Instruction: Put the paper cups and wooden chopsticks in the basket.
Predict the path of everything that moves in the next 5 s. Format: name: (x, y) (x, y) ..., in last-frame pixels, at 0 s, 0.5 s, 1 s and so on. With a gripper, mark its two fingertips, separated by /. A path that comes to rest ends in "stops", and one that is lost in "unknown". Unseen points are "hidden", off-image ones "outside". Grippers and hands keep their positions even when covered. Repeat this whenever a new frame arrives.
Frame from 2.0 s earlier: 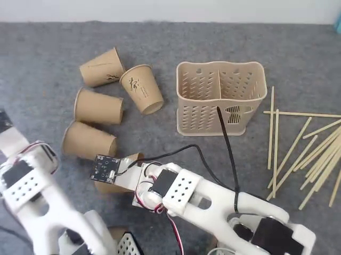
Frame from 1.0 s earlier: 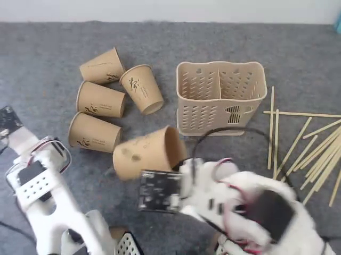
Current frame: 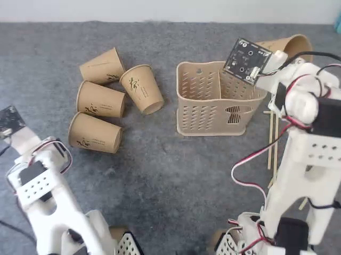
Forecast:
brown paper cup: (279, 56) (271, 62) (263, 67) (255, 73) (247, 75) (249, 73) (249, 73) (249, 73) (248, 73) (247, 73) (244, 71)
right gripper: (286, 71)/(290, 65) (280, 74)/(284, 68) (275, 77)/(278, 71) (269, 81)/(273, 74) (268, 90)/(282, 80) (255, 95)/(277, 90) (209, 89)/(229, 88) (251, 88)/(265, 84) (259, 86)/(274, 84) (267, 84)/(282, 83) (266, 81)/(274, 78)

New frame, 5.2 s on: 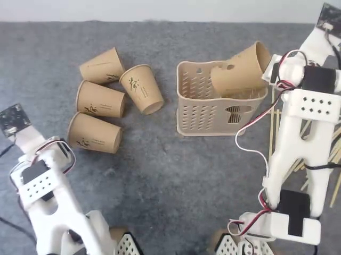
brown paper cup: (242, 70) (252, 68) (257, 66) (249, 72) (242, 86) stops
brown paper cup: (94, 133) (94, 133) (94, 133) (94, 133) (94, 133) (100, 132) (105, 130) (123, 131) (131, 131) stops
left gripper: (69, 151)/(63, 144) (69, 151)/(63, 144) (69, 151)/(63, 144) (70, 151)/(63, 144) (71, 148)/(65, 141) (78, 131)/(75, 126) (86, 126)/(84, 122) (123, 126)/(121, 122) (142, 122)/(141, 117) (125, 120)/(124, 113) (120, 131)/(114, 126)
right gripper: (264, 80)/(269, 75) (272, 75)/(275, 72) (274, 75)/(278, 74) (268, 80)/(275, 79) (267, 104)/(284, 101) (296, 162)/(310, 161) (288, 177)/(299, 180) (281, 182)/(291, 185) stops

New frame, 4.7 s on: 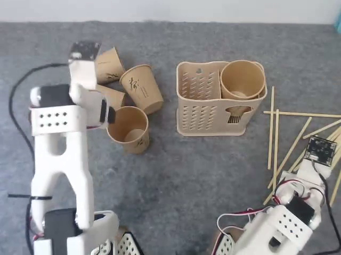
brown paper cup: (129, 130) (134, 131) (131, 129) (120, 82) (188, 55) (246, 52) (250, 72) (245, 77) (244, 79) stops
left gripper: (113, 121)/(112, 114) (125, 138)/(115, 134) (118, 127)/(115, 124) (108, 90)/(106, 86) (167, 65)/(164, 62) (229, 61)/(224, 57) (238, 78)/(234, 74) (211, 59)/(210, 50) (145, 72)/(145, 62) (109, 106)/(107, 98) (115, 123)/(113, 114)
right gripper: (280, 182)/(289, 185) (280, 182)/(289, 185) (280, 182)/(289, 185) (280, 182)/(289, 185) (294, 189)/(303, 193) (293, 188)/(302, 192) (293, 188)/(302, 192) (302, 188)/(311, 193) outside outside outside

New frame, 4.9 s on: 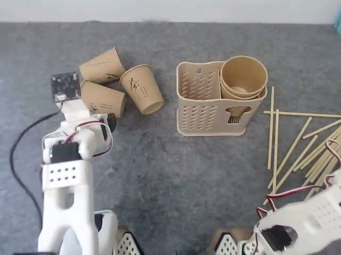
wooden chopstick: hidden hidden hidden hidden hidden hidden hidden hidden (318, 85) (233, 31) (212, 33)
wooden chopstick: hidden hidden hidden hidden hidden hidden hidden hidden (316, 85) (232, 31) (211, 33)
left gripper: (115, 123)/(112, 114) (116, 124)/(113, 115) (116, 125)/(113, 115) (116, 125)/(114, 116) (116, 126)/(114, 117) (117, 126)/(114, 117) (117, 126)/(114, 117) (115, 126)/(112, 117) (104, 122)/(99, 113) (105, 124)/(100, 115) (105, 124)/(100, 115)
right gripper: outside outside outside outside outside outside outside outside (333, 54)/(338, 53) (242, 1)/(249, 1) (215, 3)/(222, 4)

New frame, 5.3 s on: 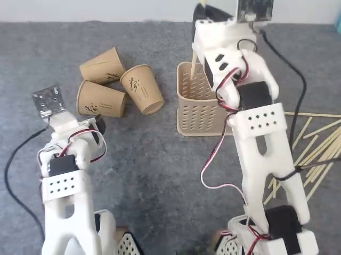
brown paper cup: (100, 99) (100, 99) (100, 99) (100, 99) (100, 99) (100, 99) (100, 99) (104, 99) (113, 100) (127, 103) (141, 103)
brown paper cup: (142, 89) (142, 89) (142, 89) (142, 89) (142, 89) (142, 89) (142, 89) (144, 88) (148, 87) (155, 84) (160, 82)
wooden chopstick: (199, 35) (211, 45) (212, 81) stops
wooden chopstick: (198, 35) (210, 45) (206, 80) (192, 84) (190, 85) stops
left gripper: (105, 124)/(100, 115) (105, 124)/(100, 115) (104, 123)/(100, 114) (104, 122)/(99, 112) (105, 124)/(100, 115) (96, 109)/(92, 98) (75, 84)/(71, 76) (85, 87)/(82, 81) (100, 89)/(99, 83) (122, 95)/(121, 89) (141, 98)/(137, 93)
right gripper: (199, 4)/(206, 5) (211, 29)/(218, 30) (215, 43)/(233, 42) (262, 99)/(280, 100) (289, 154)/(302, 155) (277, 180)/(288, 184) (271, 178)/(281, 182) stops

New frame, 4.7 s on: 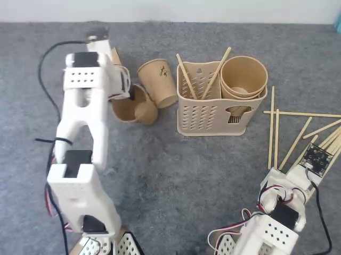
brown paper cup: (134, 105) (146, 102) (144, 103) (127, 93) (129, 72) (172, 130) (191, 178) (189, 181) stops
left gripper: (133, 98)/(131, 92) (147, 99)/(142, 94) (138, 100)/(132, 97) (121, 86)/(117, 83) (121, 63)/(117, 57) (156, 39)/(151, 31) (165, 76)/(164, 68) (136, 131)/(136, 122) (117, 145)/(117, 137) (115, 148)/(113, 140) (115, 147)/(113, 138)
right gripper: (271, 178)/(281, 182) (271, 178)/(281, 182) (271, 178)/(281, 182) (271, 178)/(281, 182) (271, 178)/(281, 182) (271, 178)/(281, 182) (271, 178)/(281, 182) (275, 179)/(285, 183) (272, 160)/(287, 163) (272, 155)/(285, 159) (269, 149)/(280, 154)

